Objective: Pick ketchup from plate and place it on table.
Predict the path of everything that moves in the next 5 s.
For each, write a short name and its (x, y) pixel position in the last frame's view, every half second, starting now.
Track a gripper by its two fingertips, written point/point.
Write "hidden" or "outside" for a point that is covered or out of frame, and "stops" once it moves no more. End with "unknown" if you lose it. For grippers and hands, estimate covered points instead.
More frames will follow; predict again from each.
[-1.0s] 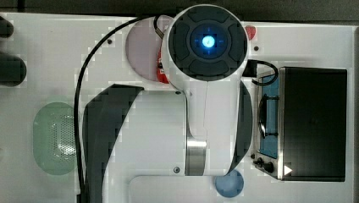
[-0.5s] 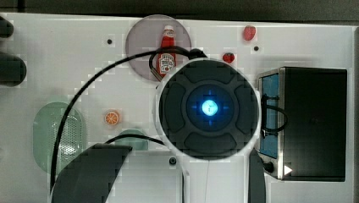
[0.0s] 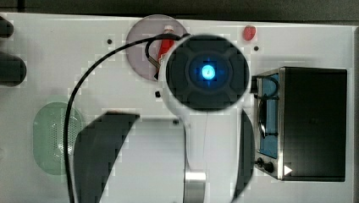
red ketchup bottle: (167, 56) (167, 56) (167, 56) (167, 56) (167, 56) (166, 55) (166, 51) (168, 46) (169, 40) (179, 44) (193, 93)
gripper: (203, 111)/(172, 86) (196, 100)/(168, 85) (186, 86)/(160, 75) (185, 74)/(159, 68) (183, 63)/(159, 60) (181, 71)/(159, 69) (179, 68)/(159, 66) (177, 67)/(161, 66) (180, 67)/(161, 65) (194, 63)/(168, 58) (205, 118)/(184, 111)

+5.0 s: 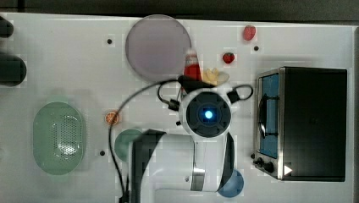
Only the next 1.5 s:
red ketchup bottle: (193, 91) (190, 108) stops
gripper: (205, 114)/(184, 107) (199, 129)/(182, 122) (201, 127)/(180, 118) (200, 124)/(177, 112)

